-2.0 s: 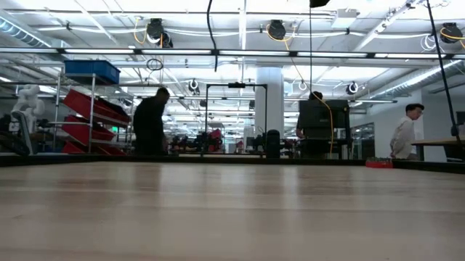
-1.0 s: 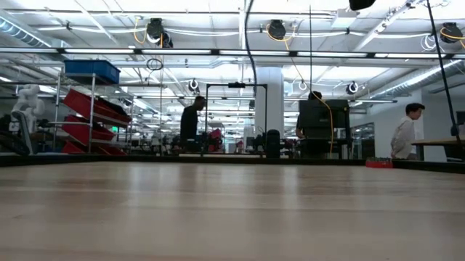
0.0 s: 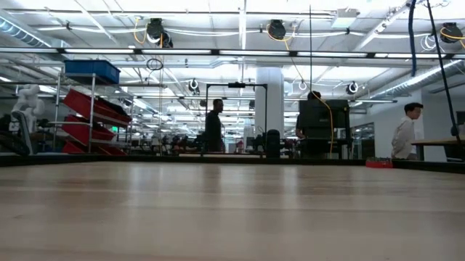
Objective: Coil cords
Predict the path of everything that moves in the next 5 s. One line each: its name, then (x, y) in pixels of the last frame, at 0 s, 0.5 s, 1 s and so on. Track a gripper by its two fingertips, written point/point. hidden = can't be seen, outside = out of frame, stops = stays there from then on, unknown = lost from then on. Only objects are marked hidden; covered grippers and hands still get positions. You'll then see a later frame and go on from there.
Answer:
blue cord: (412, 37) hidden hidden hidden hidden hidden hidden hidden hidden hidden (178, 124)

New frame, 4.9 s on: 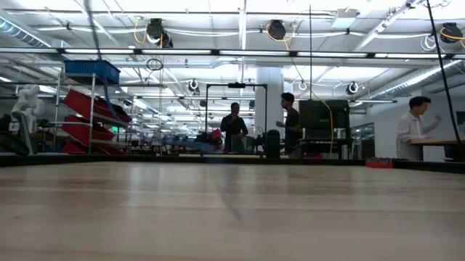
blue cord: (138, 120) (338, 141) (238, 138) (274, 154) (247, 163) hidden hidden hidden hidden hidden hidden
right gripper: outside outside (278, 17)/(279, 25) (266, 67)/(269, 83) (268, 87)/(268, 96) outside outside outside outside outside outside

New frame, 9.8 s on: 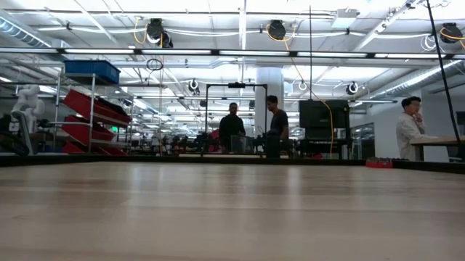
blue cord: hidden hidden hidden hidden hidden hidden hidden (239, 2) (235, 1) (237, 6) (261, 13)

